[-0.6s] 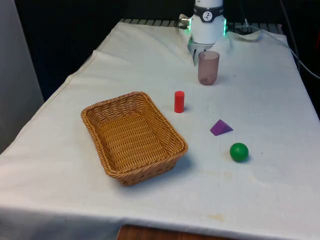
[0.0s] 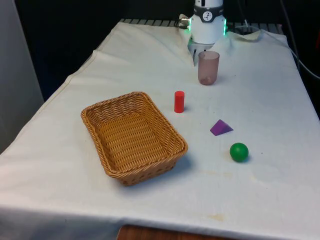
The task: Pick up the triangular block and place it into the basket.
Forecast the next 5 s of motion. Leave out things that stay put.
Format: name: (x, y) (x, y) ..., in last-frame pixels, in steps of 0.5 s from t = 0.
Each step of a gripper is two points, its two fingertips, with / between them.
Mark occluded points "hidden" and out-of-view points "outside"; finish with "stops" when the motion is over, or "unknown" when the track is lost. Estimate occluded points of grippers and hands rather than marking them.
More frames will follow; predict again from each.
black two-finger gripper: outside outside (203, 43)/(241, 47) (205, 54)/(242, 59) (205, 70)/(239, 77) (203, 86)/(235, 95) (202, 101)/(231, 113) (204, 108)/(232, 122) (207, 115)/(234, 130) (214, 127)/(225, 133) (217, 123)/(226, 130)

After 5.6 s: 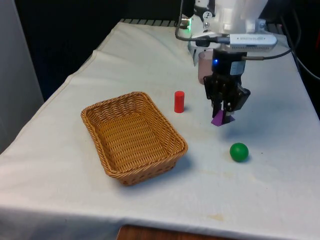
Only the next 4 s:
purple triangular block: (222, 119) (206, 109) (185, 101) (164, 104) (145, 109) (125, 127) (129, 129) (133, 141) (134, 143)
black two-finger gripper: (215, 117)/(226, 124) (199, 107)/(210, 113) (178, 100)/(188, 107) (158, 103)/(168, 110) (139, 109)/(148, 116) (119, 125)/(127, 133) (117, 120)/(132, 135) (114, 116)/(131, 133) (111, 104)/(129, 121)

